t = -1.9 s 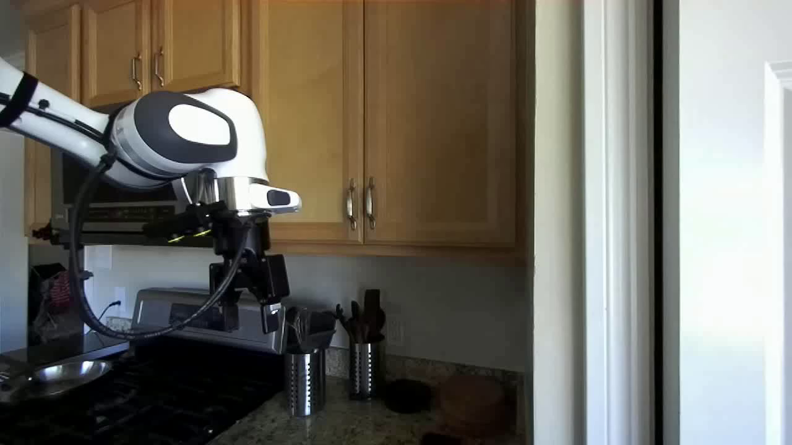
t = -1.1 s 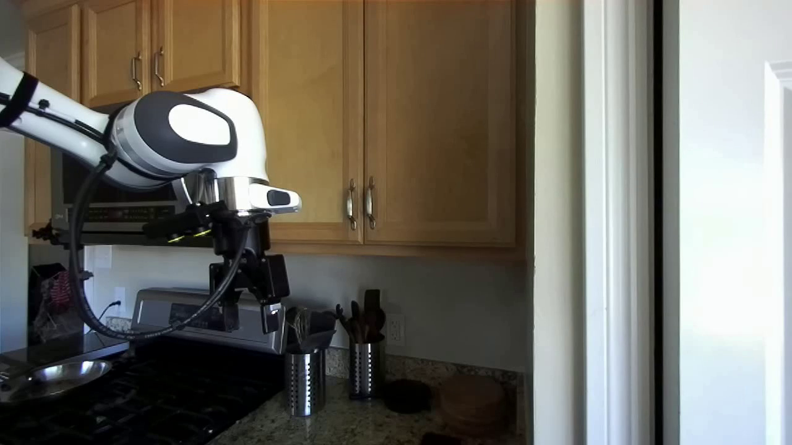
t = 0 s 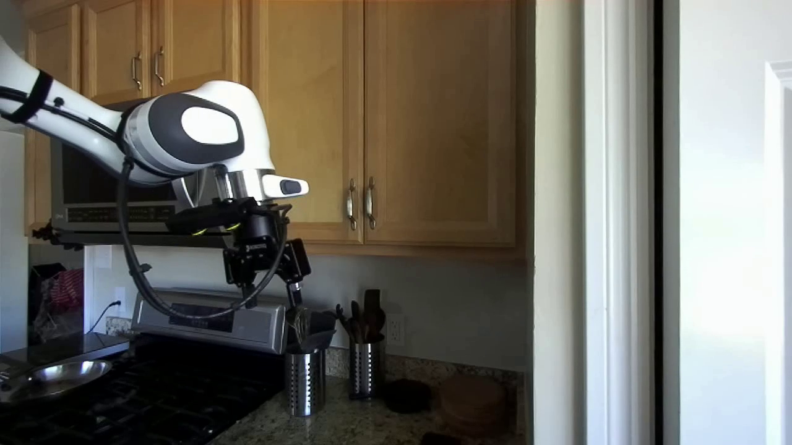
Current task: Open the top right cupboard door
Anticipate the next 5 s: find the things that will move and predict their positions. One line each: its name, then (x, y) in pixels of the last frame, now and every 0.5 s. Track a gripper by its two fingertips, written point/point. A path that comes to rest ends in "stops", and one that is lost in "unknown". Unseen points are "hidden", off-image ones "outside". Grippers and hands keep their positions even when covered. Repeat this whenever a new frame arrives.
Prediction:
gripper: (295, 306)/(254, 307) (341, 282)/(300, 285) (358, 265)/(321, 266) (363, 259)/(326, 261) (382, 228)/(348, 232) (392, 215)/(360, 218) (389, 204)/(365, 204) (386, 210)/(366, 209) (376, 210)/(367, 209) stops

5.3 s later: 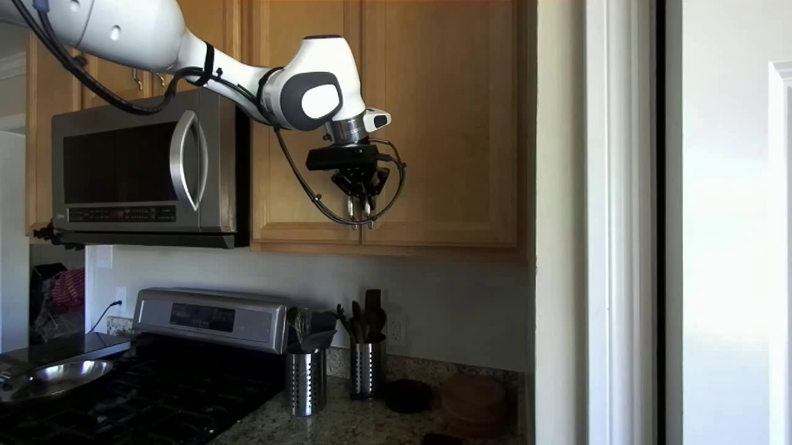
gripper: (374, 210)/(368, 210) (371, 209)/(365, 209) (378, 207)/(371, 208) (409, 203)/(398, 204) (469, 218)/(426, 230) (462, 242)/(404, 257) (433, 247)/(377, 260) (417, 205)/(357, 223) (347, 195)/(293, 206) (330, 199)/(290, 208) (350, 201)/(336, 206)

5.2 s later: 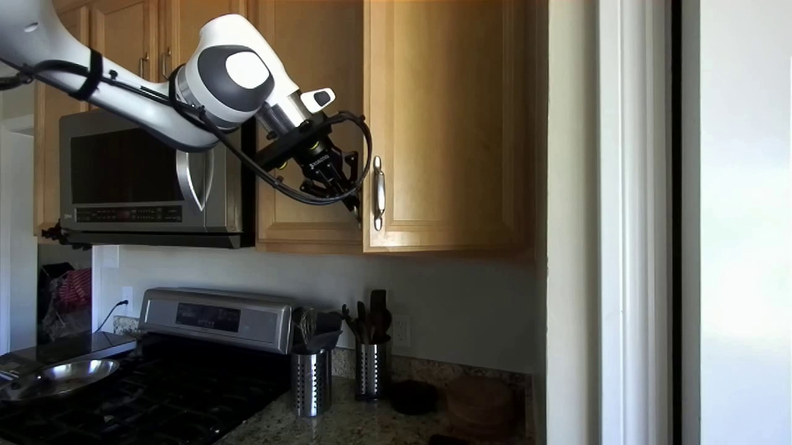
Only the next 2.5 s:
wooden cupboard door with metal handle: (444, 125) (448, 125) (454, 126) (477, 127) (505, 129) (533, 131)
gripper: (359, 205)/(354, 208) (388, 214)/(386, 216) (418, 232)/(415, 235) (454, 239)/(451, 242) (443, 247)/(431, 257) (401, 260)/(367, 269)

